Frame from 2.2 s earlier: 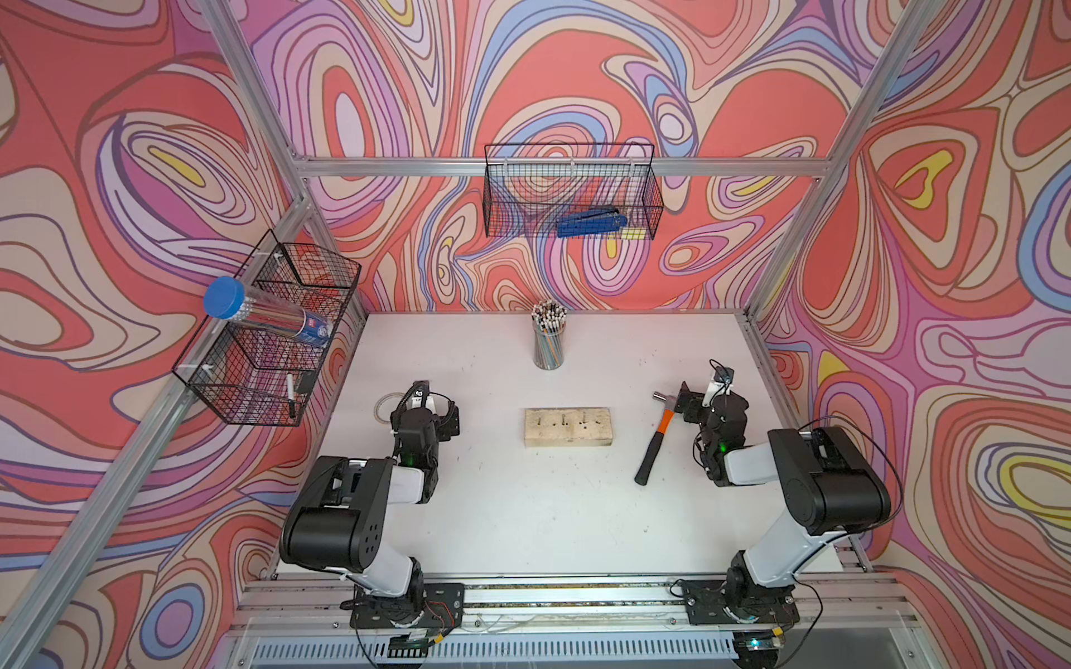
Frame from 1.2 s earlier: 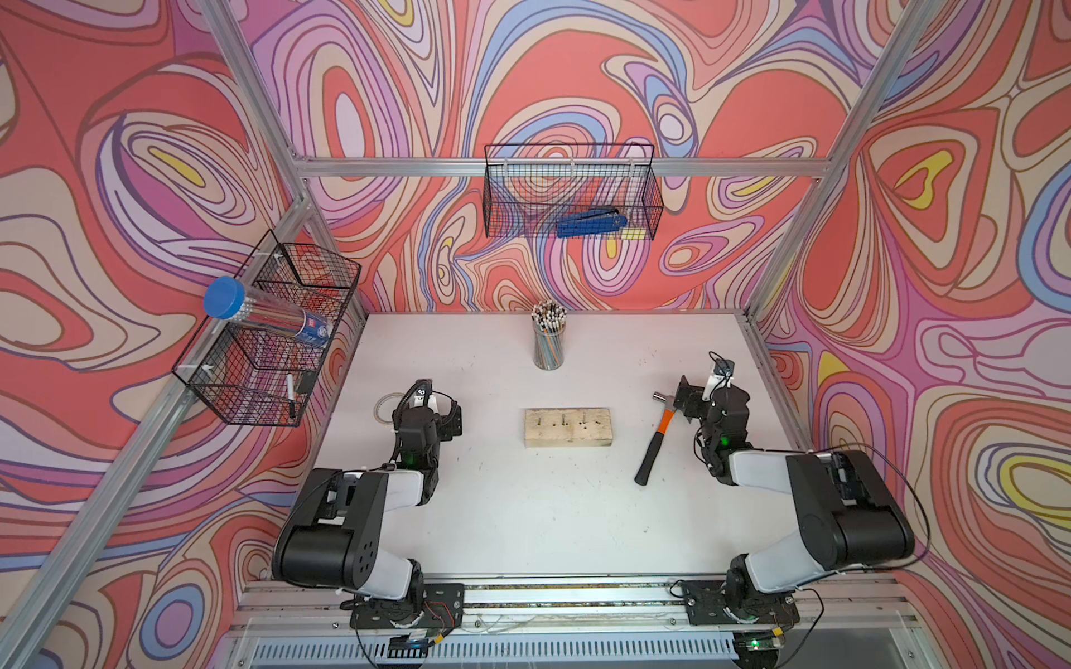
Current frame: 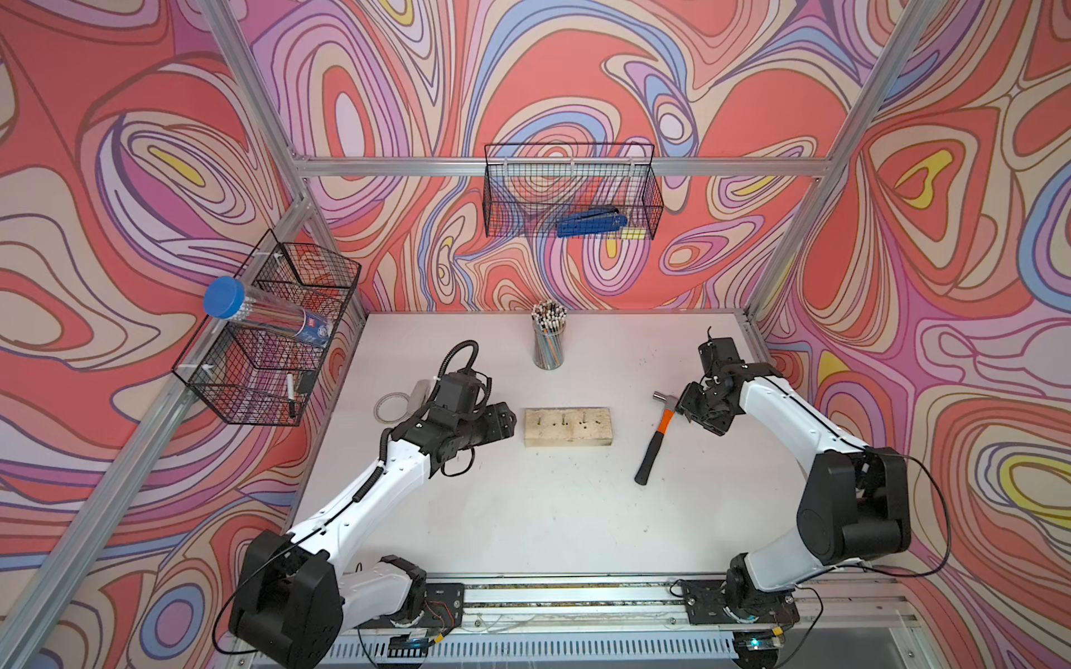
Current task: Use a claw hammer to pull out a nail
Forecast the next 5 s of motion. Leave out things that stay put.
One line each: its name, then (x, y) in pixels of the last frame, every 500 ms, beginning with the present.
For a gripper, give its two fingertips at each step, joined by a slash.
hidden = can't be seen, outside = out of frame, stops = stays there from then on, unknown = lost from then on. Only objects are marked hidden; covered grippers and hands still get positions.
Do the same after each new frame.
claw hammer with orange and black handle: (656, 437) (656, 437) (656, 437) (659, 438) (645, 433) (628, 426) (611, 419) (604, 421) (601, 424) (592, 430) (565, 412)
robot's left gripper: (486, 427)/(514, 418) (515, 437)/(543, 432) (519, 440)/(546, 435) (519, 441)/(547, 436) (521, 432)/(551, 427) (538, 407)/(567, 400) (559, 398)/(587, 389) (578, 394)/(599, 385) (590, 386)/(596, 383) (582, 392)/(587, 389) (548, 377)/(552, 374)
robot's right gripper: (679, 412)/(703, 426) (663, 426)/(685, 438) (659, 426)/(676, 436) (662, 427)/(667, 430) (655, 407)/(661, 410) (621, 402)/(626, 403) (600, 401)/(606, 401) (590, 405)/(594, 404) (587, 404)/(592, 404) (581, 401)/(598, 398) (584, 393)/(606, 390)

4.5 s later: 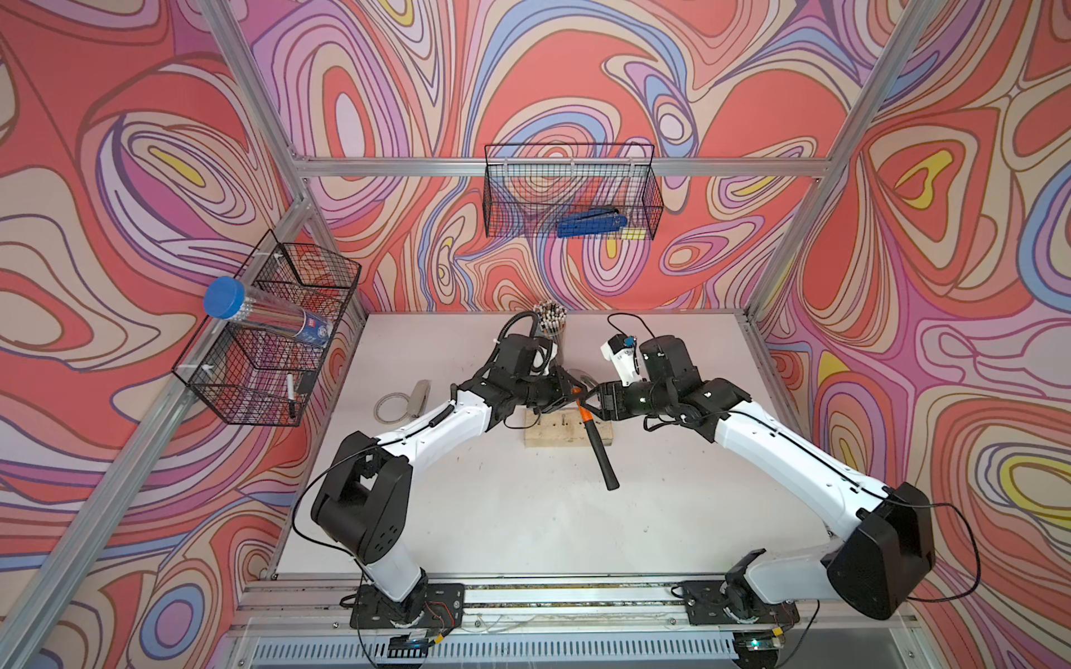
claw hammer with orange and black handle: (592, 430) (565, 412) (550, 391) (543, 368) (544, 360) (547, 358) (551, 358) (554, 358) (556, 361) (565, 359) (575, 360)
robot's left gripper: (582, 392)/(587, 389) (548, 377)/(552, 374) (520, 363)/(525, 359) (513, 341)/(516, 337) (512, 337)/(515, 334) (511, 330)/(512, 327) (520, 334)/(521, 330) (525, 334)/(525, 331) (522, 343)/(523, 335) (511, 370)/(513, 358) (494, 362)/(508, 349)
robot's right gripper: (581, 401)/(598, 398) (584, 393)/(606, 390) (583, 379)/(597, 381) (583, 378)/(587, 382) (588, 367)/(587, 371) (591, 369)/(592, 373) (583, 370)/(580, 372) (583, 367)/(582, 368) (582, 370)/(581, 371) (591, 366)/(591, 367) (610, 358)/(611, 358)

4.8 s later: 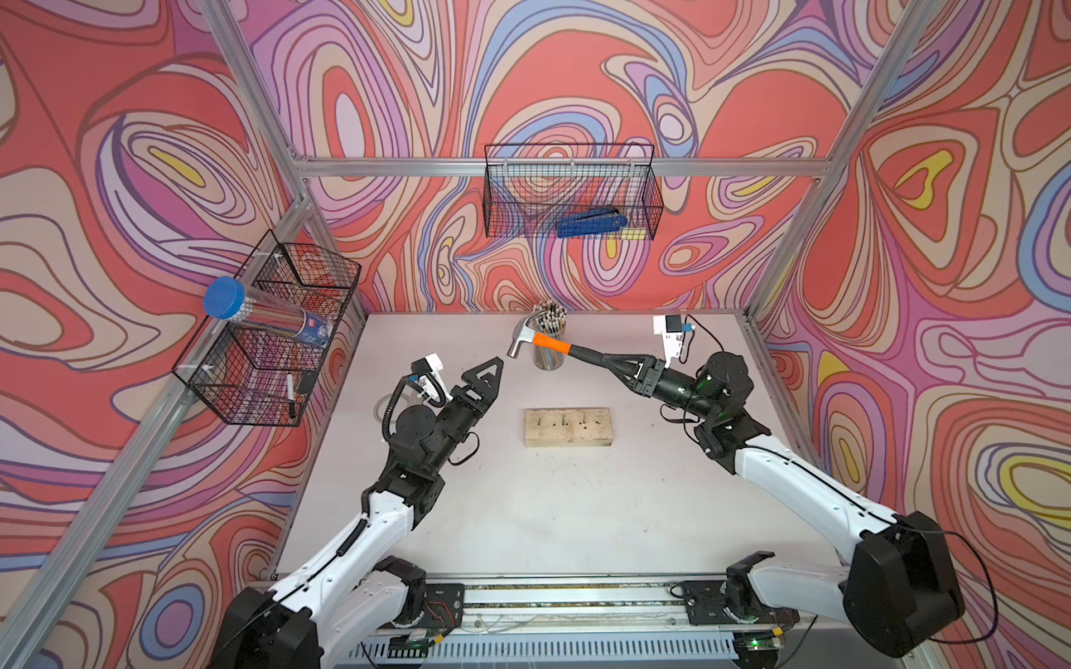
claw hammer with orange and black handle: (574, 351) (577, 374) (577, 378) (574, 378) (571, 377) (576, 371) (593, 371) (593, 374) stops
robot's left gripper: (492, 374)/(501, 359) (519, 370)/(533, 361) (539, 372)/(541, 370) (539, 375)/(539, 371) (529, 376)/(530, 372) (542, 373)/(543, 370) (560, 375)/(560, 371) stops
robot's right gripper: (603, 357)/(604, 358) (608, 374)/(608, 374) (607, 380)/(606, 380) (609, 366)/(609, 369) (619, 361)/(624, 370) (617, 361)/(615, 367) (613, 362)/(611, 368) (624, 362)/(624, 367) (620, 365)/(618, 368) stops

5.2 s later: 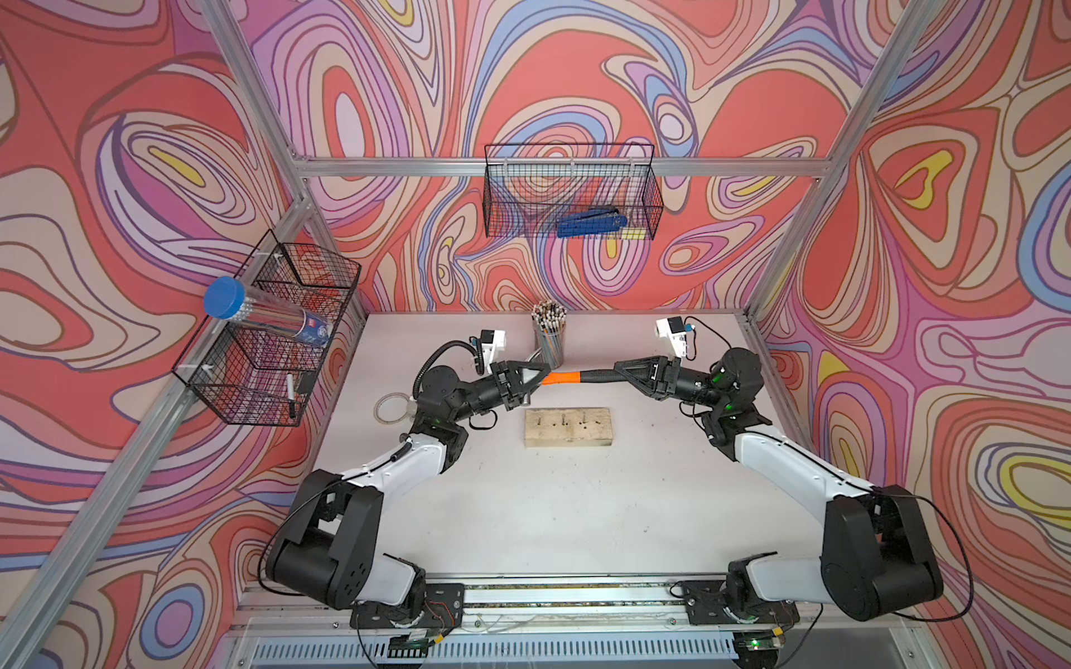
claw hammer with orange and black handle: (586, 376) (589, 376) (624, 387) (636, 404) (636, 410) (635, 411) (632, 416) (630, 419) (628, 421) stops
robot's left gripper: (551, 372)/(551, 369) (534, 380)/(540, 371) (501, 409)/(520, 403) (500, 433)/(520, 429) (511, 407)/(531, 403) (513, 413)/(531, 410) (518, 431)/(532, 428) (534, 444)/(546, 441) (528, 431)/(546, 430) (539, 423)/(557, 425) (539, 427)/(557, 429)
robot's right gripper: (615, 366)/(614, 368) (618, 364)/(619, 365) (649, 371)/(654, 372) (658, 386)/(665, 387) (655, 393)/(661, 394) (653, 390)/(659, 391) (652, 396)/(657, 397) (647, 397)/(653, 398) (644, 394)/(650, 394) (639, 397)/(646, 396) (633, 399)/(639, 399)

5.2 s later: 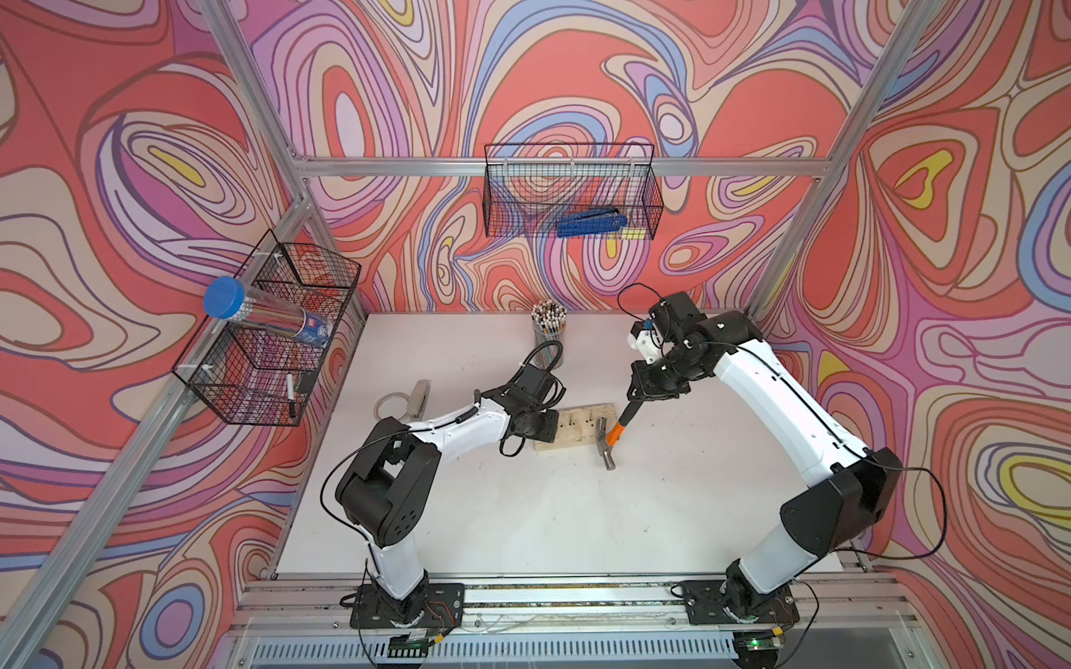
robot's right gripper: (629, 397)/(636, 397) (620, 394)/(627, 394) (613, 392)/(620, 390) (611, 387)/(618, 386) stops

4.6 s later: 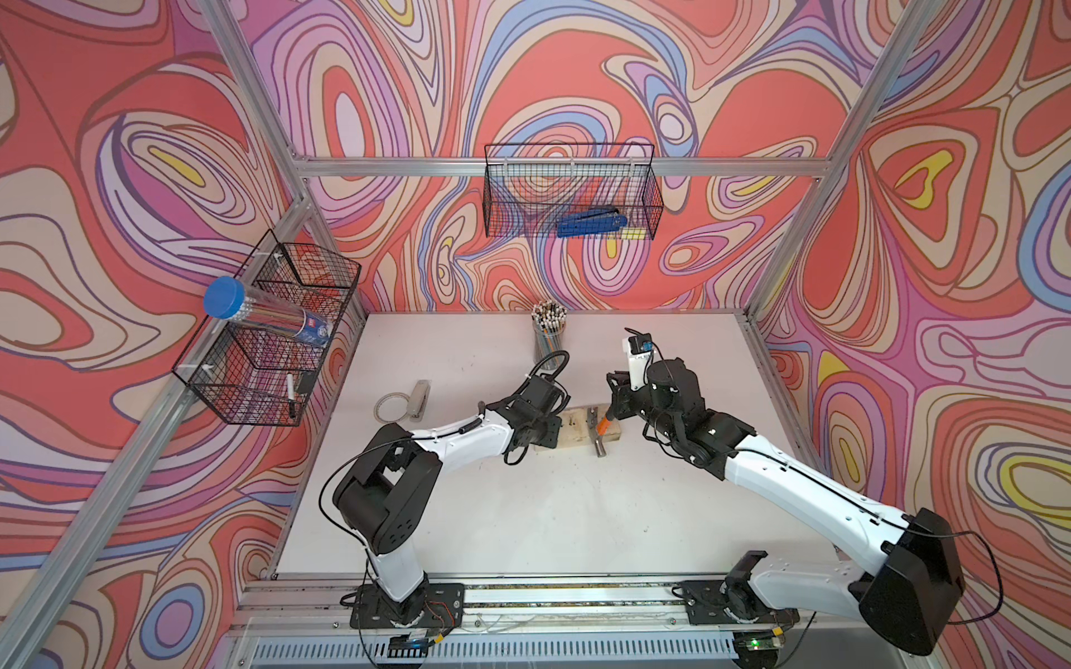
robot's right gripper: (607, 379)/(614, 377) (609, 383)/(616, 381) (610, 387)/(617, 385) (610, 391)/(617, 389) (611, 396)/(619, 394) (611, 397)/(619, 395) (608, 401)/(616, 399) (608, 402)/(615, 400) (608, 404)/(615, 402) (608, 408)/(616, 407) (610, 414)/(618, 413)

